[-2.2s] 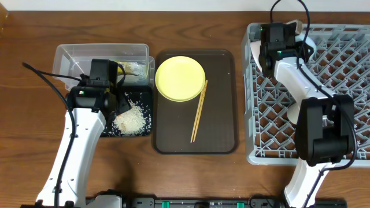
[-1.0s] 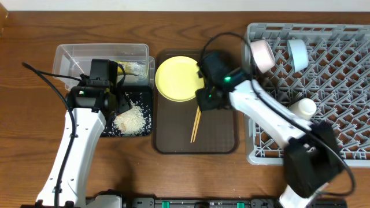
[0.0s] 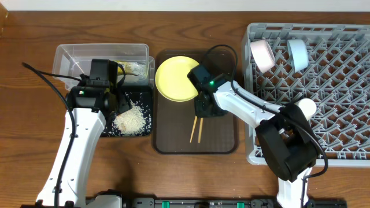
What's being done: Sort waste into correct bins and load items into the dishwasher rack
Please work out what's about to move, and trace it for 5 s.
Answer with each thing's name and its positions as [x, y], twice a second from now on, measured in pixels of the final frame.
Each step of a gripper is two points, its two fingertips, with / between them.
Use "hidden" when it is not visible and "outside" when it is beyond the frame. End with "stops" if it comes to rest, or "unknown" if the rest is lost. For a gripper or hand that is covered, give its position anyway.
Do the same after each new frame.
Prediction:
wooden chopstick: [202, 112] [212, 114] [219, 107] [242, 106] [261, 106] hidden hidden hidden hidden hidden hidden
wooden chopstick: [198, 112] [198, 112] [198, 112] [198, 112] [198, 112] [198, 112] [201, 110] [213, 103] [225, 96] [241, 92] [261, 95]
robot's right gripper: [202, 113]/[214, 112] [212, 117]/[214, 117] [218, 113]/[218, 113] [262, 96]/[262, 96] [260, 108]/[262, 108] [252, 92]/[265, 92] [199, 101]/[212, 98] [195, 116]/[205, 115] [218, 112]/[218, 112] [250, 90]/[250, 90] [261, 103]/[261, 103]

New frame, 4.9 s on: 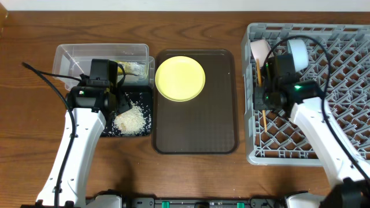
yellow plate: [180, 79] [180, 79] [180, 79] [180, 79] [184, 82] [204, 87] [257, 75] [292, 89] [284, 96] stops
robot's left gripper: [100, 112]/[121, 103] [100, 112]/[121, 103] [100, 112]/[121, 103] [100, 112]/[121, 103] [100, 112]/[121, 103] [100, 112]/[121, 103] [100, 112]/[121, 103] [100, 112]/[121, 103] [99, 112]/[122, 101] [113, 116]/[138, 110] [102, 121]/[133, 119]
robot's right gripper: [262, 99]/[262, 99] [256, 99]/[262, 99] [224, 70]/[238, 68] [199, 77]/[213, 76] [206, 87]/[209, 87] [226, 83]/[226, 83] [299, 66]/[299, 66] [327, 77]/[327, 77] [297, 82]/[312, 80] [287, 92]/[315, 97] [281, 111]/[313, 115]

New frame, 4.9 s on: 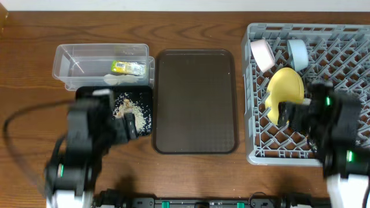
robot's left gripper: [105, 119]/[134, 116] [97, 125]/[129, 124] [96, 125]/[129, 124] [96, 125]/[129, 124] [97, 125]/[129, 124] [97, 125]/[129, 124] [97, 125]/[129, 124] [96, 130]/[128, 128] [104, 119]/[133, 119] stops
robot's right gripper: [280, 104]/[311, 108] [280, 134]/[311, 138] [277, 147]/[309, 151] [278, 130]/[312, 130] [273, 120]/[304, 119] stops

